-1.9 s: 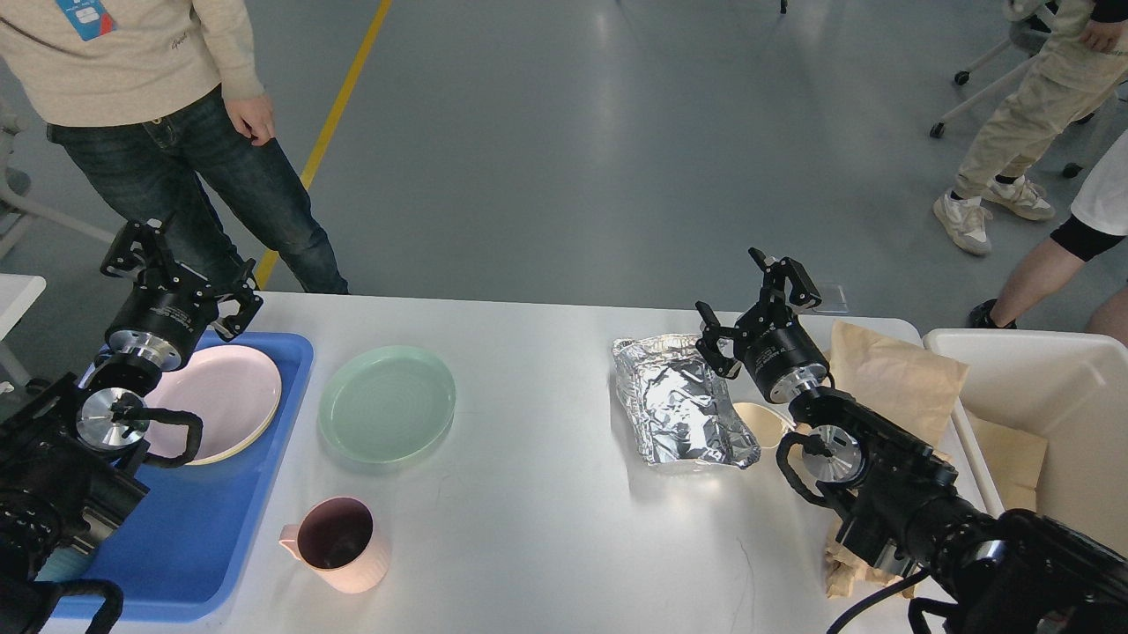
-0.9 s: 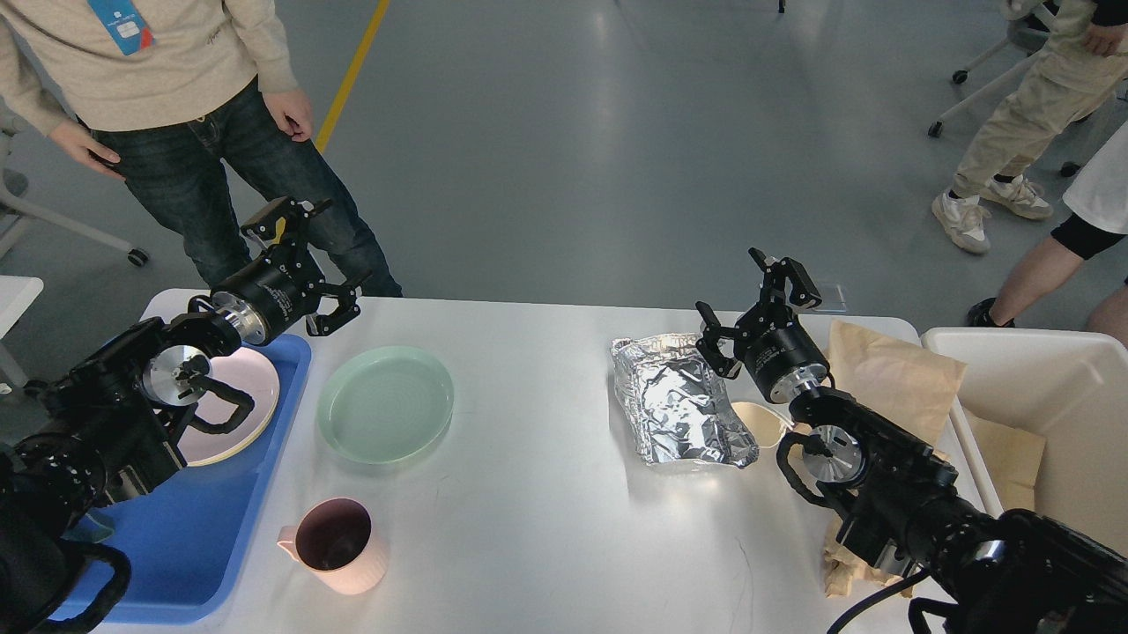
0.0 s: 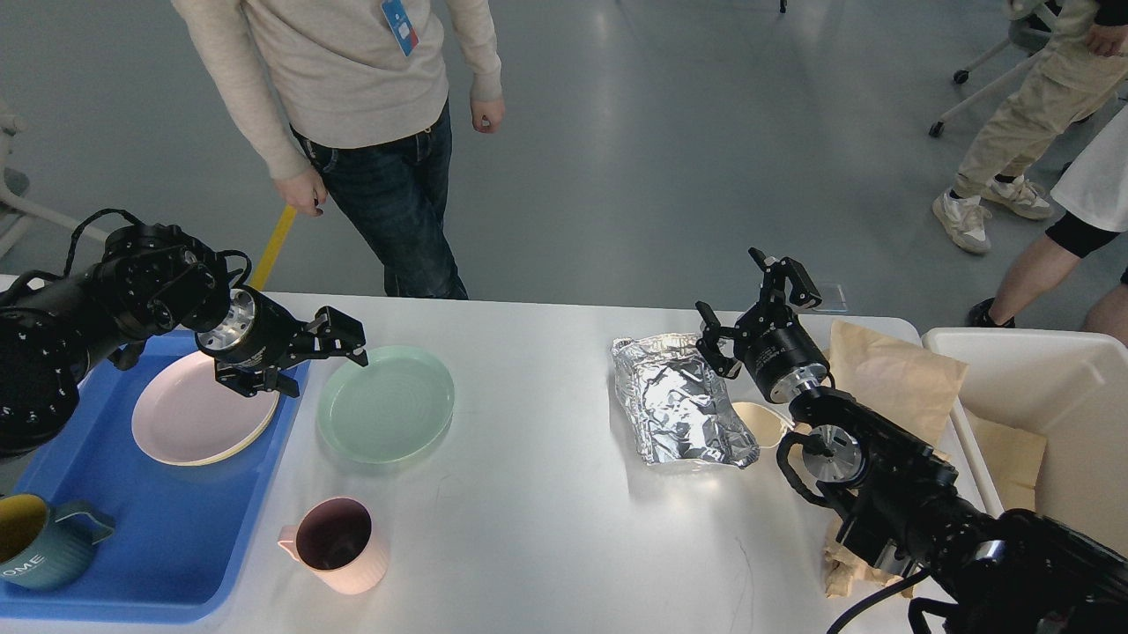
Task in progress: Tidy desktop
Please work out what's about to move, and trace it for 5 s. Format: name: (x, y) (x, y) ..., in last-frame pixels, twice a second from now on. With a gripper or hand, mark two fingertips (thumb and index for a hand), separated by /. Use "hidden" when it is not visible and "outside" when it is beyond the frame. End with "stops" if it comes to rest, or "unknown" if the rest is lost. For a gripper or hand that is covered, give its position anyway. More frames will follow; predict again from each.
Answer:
pink mug: (338, 544) (338, 544) (338, 544) (338, 544) (338, 544) (339, 542) (341, 532) (345, 489) (342, 520) (340, 544) (340, 544)
hand on the left: (324, 199)/(319, 213) (378, 213)/(372, 223) (463, 201)/(455, 211) (493, 194)/(485, 205) (485, 215)/(476, 224) (499, 228)/(490, 238) (548, 234)/(538, 244) (648, 222)/(638, 231) (688, 252)/(677, 262) (700, 267)/(688, 276) (699, 219)/(688, 227)
hand on the right: (474, 123)/(483, 132) (569, 176)/(578, 186) (650, 219)/(662, 230) (687, 239)/(698, 252) (670, 232)/(680, 245) (691, 218)/(700, 228) (746, 216)/(756, 224) (856, 234)/(867, 241) (872, 232)/(880, 240) (894, 245)/(901, 253) (895, 296)/(906, 312)
robot's left gripper: (360, 356)/(297, 383) (328, 400)/(249, 394) (298, 473)/(215, 456) (310, 498)/(231, 477) (331, 513)/(254, 493) (335, 522)/(289, 510) (303, 515)/(303, 515) (317, 454)/(317, 454) (275, 401)/(275, 401) (273, 409)/(273, 409) (305, 424)/(249, 419)

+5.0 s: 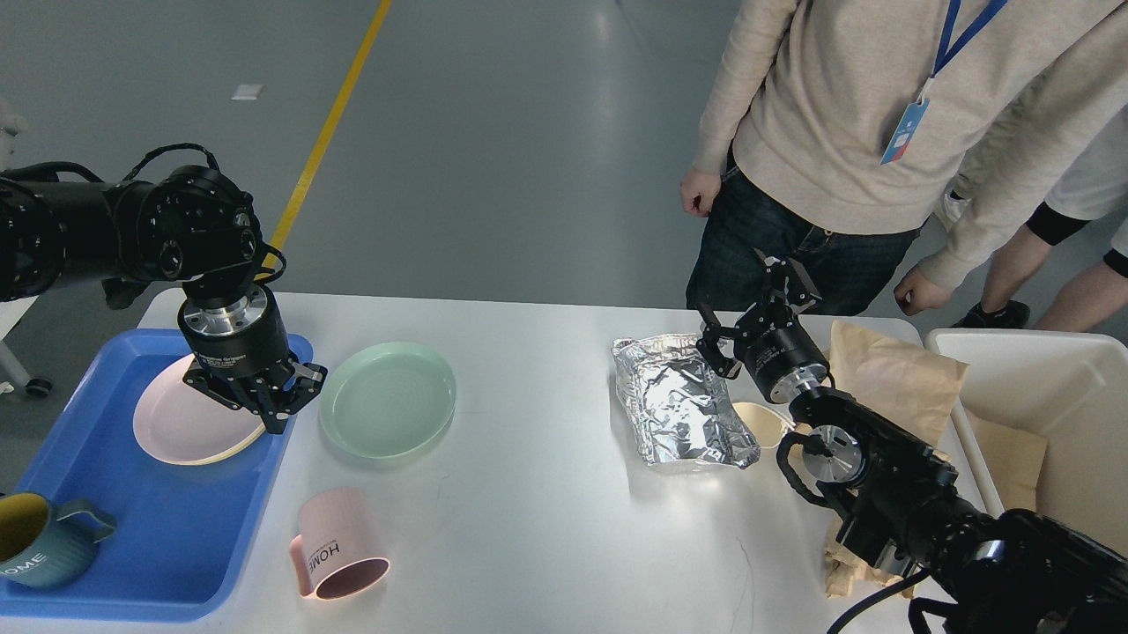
pink mug: (340, 544) (340, 544) (333, 536) (332, 533) (330, 530) (330, 528) (330, 528) (330, 528) (333, 527) (313, 447) (220, 433)
hand on the left: (710, 206)/(700, 215) (481, 466)/(458, 461) (381, 534)/(289, 534) (519, 427)/(456, 425) (662, 317)/(630, 313) (759, 255)/(745, 256) (775, 266)/(761, 271) (775, 280)/(761, 286) (815, 278)/(801, 282) (834, 236)/(821, 241) (798, 209)/(786, 213)
hand on the right: (897, 298)/(908, 313) (862, 266)/(874, 279) (775, 221)/(786, 230) (839, 234)/(850, 243) (906, 249)/(916, 258) (962, 251)/(972, 258) (974, 237)/(986, 244) (987, 239)/(998, 248) (1021, 281)/(1031, 291) (1066, 303)/(1082, 319) (1017, 260)/(1031, 272)
robot's left gripper: (303, 424)/(250, 420) (301, 458)/(219, 450) (208, 452)/(110, 444) (210, 450)/(112, 442) (293, 496)/(210, 483) (332, 500)/(257, 491) (322, 503)/(251, 496) (313, 519)/(263, 514) (296, 518)/(296, 518) (302, 459)/(302, 459) (182, 388)/(182, 388)

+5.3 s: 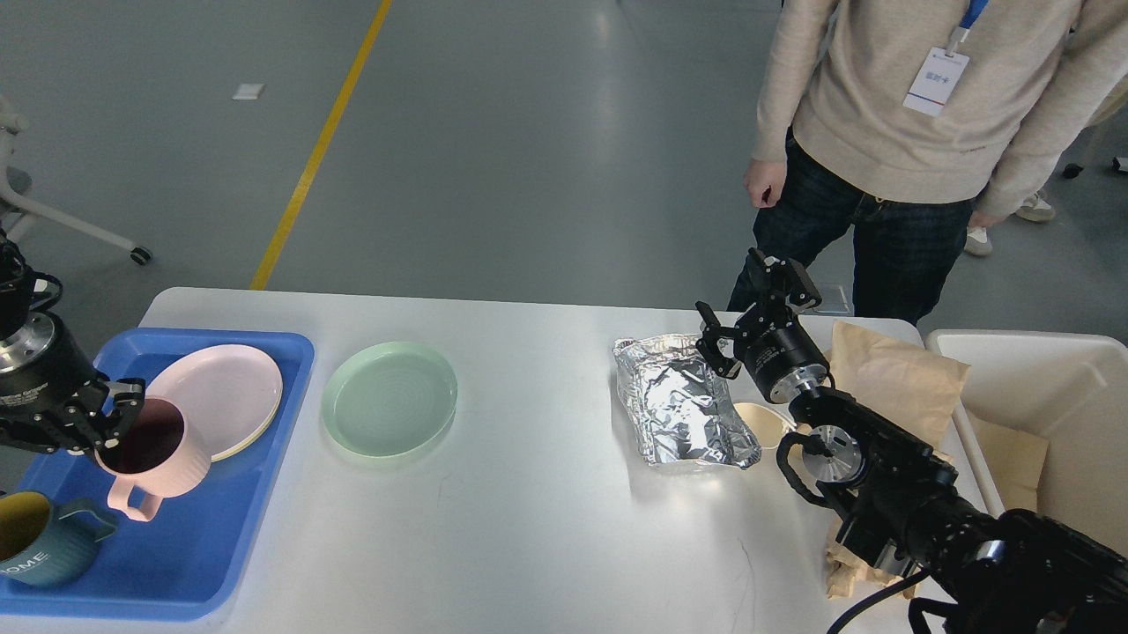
pink mug: (155, 454) (164, 518) (176, 523) (162, 537) stops
hand on the left: (770, 202)/(758, 206) (693, 150)/(680, 153) (738, 150)/(726, 153) (736, 149)/(724, 151) (689, 114)/(680, 119) (631, 47)/(625, 57) (604, 64)/(597, 74) (593, 67)/(586, 76) (590, 66)/(584, 75) (592, 62)/(587, 71) (601, 52)/(598, 61)
hand on the right: (966, 225)/(975, 231) (934, 128)/(942, 157) (922, 123)/(906, 155) (942, 128)/(926, 158) (871, 93)/(857, 134) (788, 33)/(781, 69) (770, 31)/(763, 57) (755, 22)/(749, 42) (763, 55)/(759, 75) (763, 80)/(763, 99) (763, 104)/(769, 117)
robot's left gripper: (103, 460)/(103, 460) (121, 525)/(121, 525) (142, 527)/(120, 533) (164, 508)/(79, 529) (201, 400)/(116, 411) (342, 331)/(267, 326) (373, 370)/(306, 383) (396, 404)/(334, 424) (381, 428)/(320, 453) (372, 429)/(320, 454) (369, 449)/(331, 468)

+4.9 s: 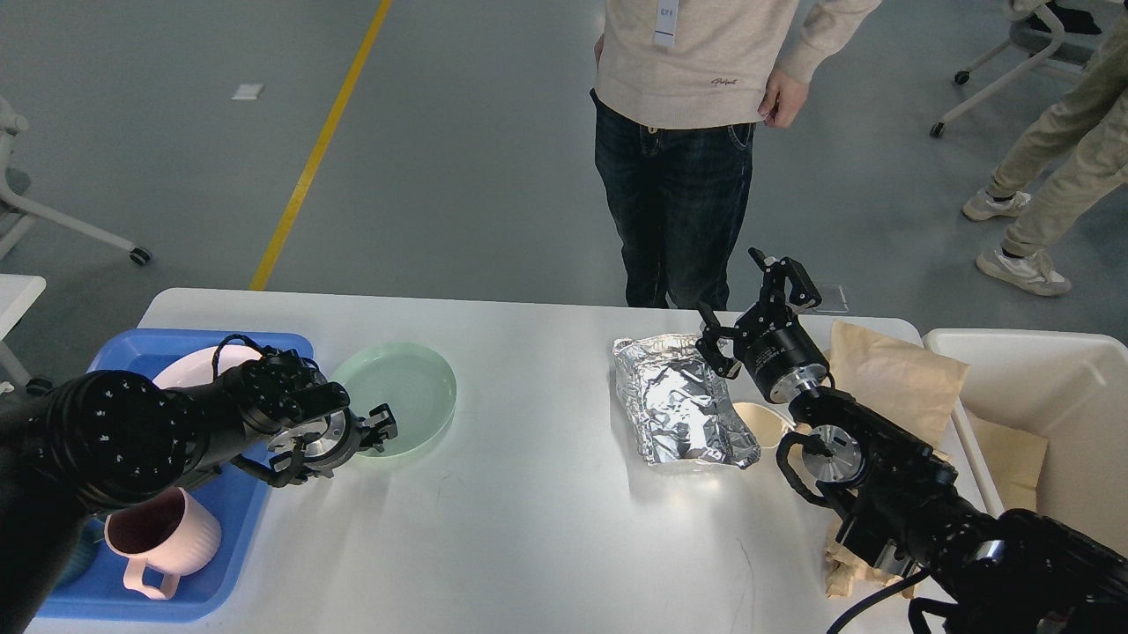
green plate: (388, 405) (403, 440) (416, 459) stops
hand on the left: (601, 56)/(598, 65) (603, 30)/(599, 41) (604, 15)/(601, 25) stops
hand on the right: (763, 107)/(770, 122) (761, 88)/(763, 97) (757, 38)/(739, 54) (751, 23)/(723, 48) stops
robot's left gripper: (371, 444)/(327, 466) (363, 501)/(363, 501) (362, 503)/(362, 503) (313, 444)/(313, 444) (325, 419)/(259, 440) (298, 381)/(215, 390) (273, 367)/(179, 369) (363, 427)/(290, 434) (371, 454)/(303, 465) (368, 461)/(321, 468) (368, 471)/(332, 477)

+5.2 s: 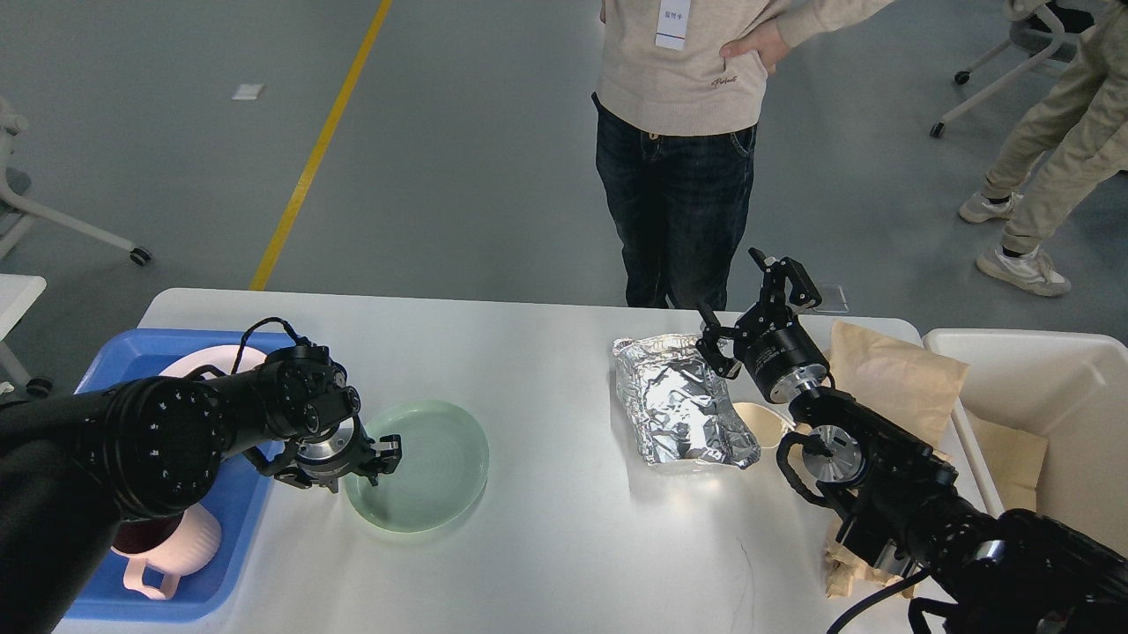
green plate: (416, 467) (421, 478) (406, 455) (394, 404) (360, 344) (269, 302) (240, 335) (224, 366) (210, 395) stops
robot's left gripper: (364, 477)/(338, 481) (348, 493)/(348, 493) (336, 464)/(336, 464) (313, 398)/(313, 398) (288, 324)/(288, 324) (171, 315)/(171, 315) (119, 359)/(119, 359) (126, 402)/(126, 402) (120, 403)/(120, 403) (115, 360)/(57, 391) (140, 278)/(90, 333)

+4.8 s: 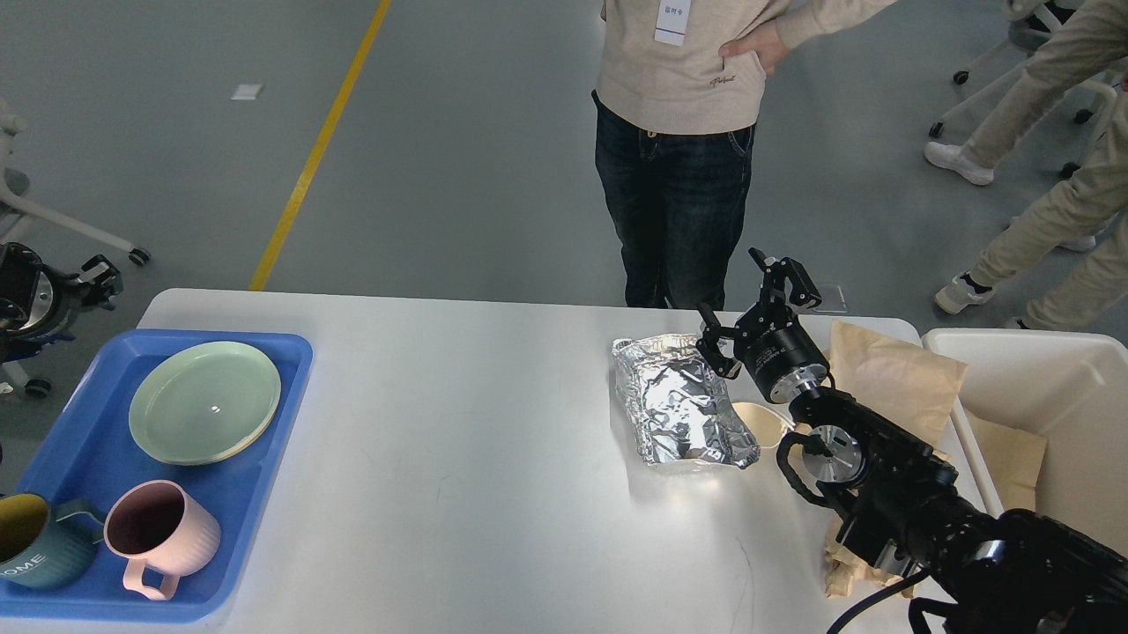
hand on the left: (606, 12)/(603, 21) (626, 27)/(632, 40) (654, 34)/(662, 48) (695, 24)/(697, 39) (740, 7)/(736, 21) (707, 5)/(703, 20) (655, 5)/(654, 21) (643, 11)/(642, 28) (702, 30)/(698, 53) (761, 49)/(753, 78) (781, 93)/(772, 118)
hand on the right: (749, 32)/(719, 53) (784, 17)/(759, 46) (818, 26)/(793, 58) (850, 44)/(821, 73) (881, 60)/(848, 85) outside outside outside outside outside outside
robot's left gripper: (113, 290)/(49, 339) (208, 240)/(211, 306) (167, 224)/(221, 277) (180, 216)/(239, 264) (200, 211)/(258, 259) (175, 192)/(244, 233) (256, 200)/(321, 237) (276, 206)/(340, 243) (276, 218)/(339, 255) stops

